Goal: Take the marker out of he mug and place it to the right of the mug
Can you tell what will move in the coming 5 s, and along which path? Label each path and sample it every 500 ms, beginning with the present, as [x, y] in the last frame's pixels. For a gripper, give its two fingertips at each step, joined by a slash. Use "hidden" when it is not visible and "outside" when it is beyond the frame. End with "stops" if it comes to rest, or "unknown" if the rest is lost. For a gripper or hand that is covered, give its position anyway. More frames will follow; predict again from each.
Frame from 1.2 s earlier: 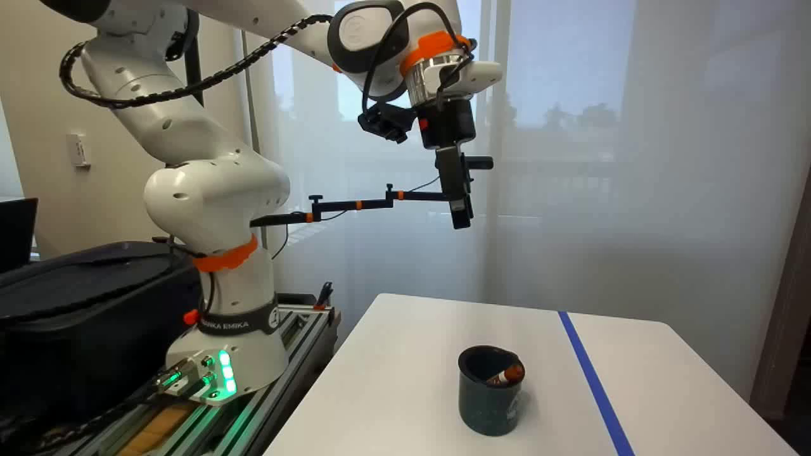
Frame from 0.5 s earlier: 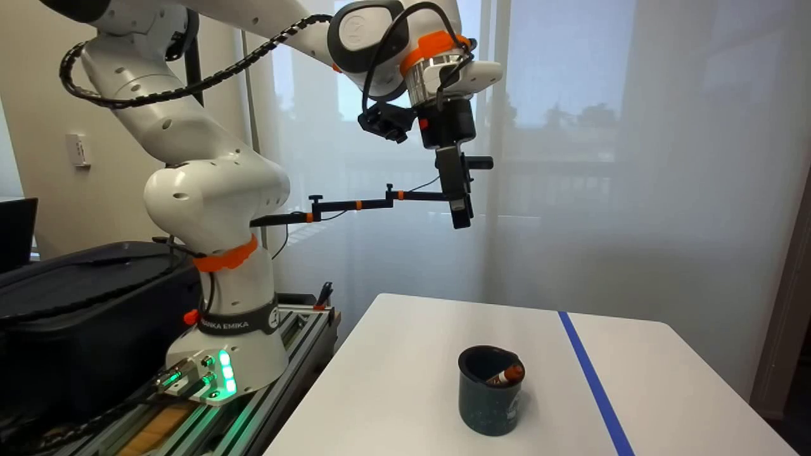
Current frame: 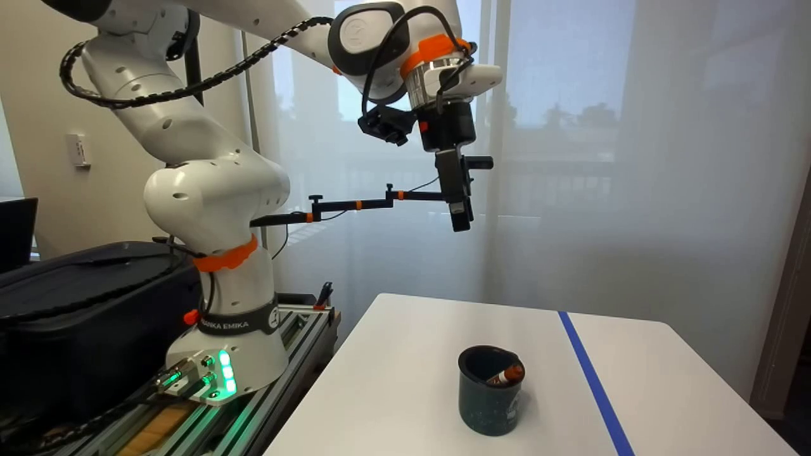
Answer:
gripper: [463, 231]/[466, 223] [484, 244]/[500, 237] [472, 285]/[507, 280] [458, 331]/[495, 322] [453, 342]/[492, 333] [460, 337]/[503, 328] [477, 345]/[515, 327] [486, 360]/[514, 344] [504, 363]/[511, 358] [505, 374]/[523, 361] [509, 380]/[521, 371]

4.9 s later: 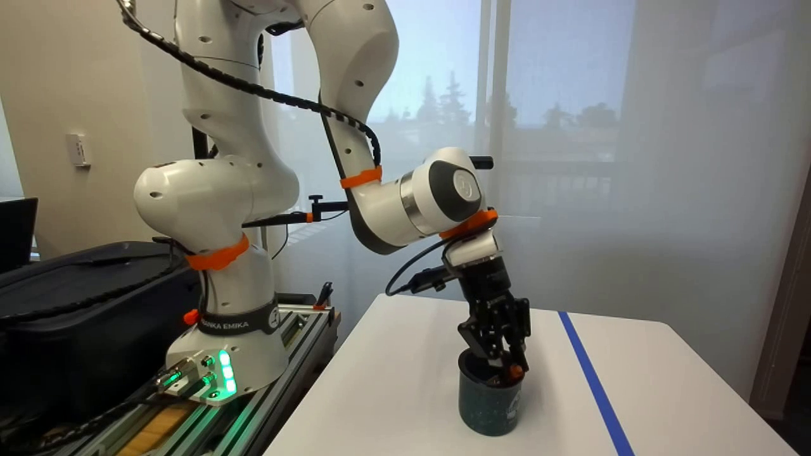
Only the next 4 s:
marker with orange cap: [501, 377] [505, 375] [518, 360] [549, 363] [563, 399] hidden hidden hidden hidden
gripper: [507, 380]/[523, 369] [516, 376]/[524, 371] [530, 356]/[538, 351] [556, 362]/[569, 356] [562, 419]/[578, 415] outside outside [547, 401]/[608, 385] [485, 332]/[536, 317]

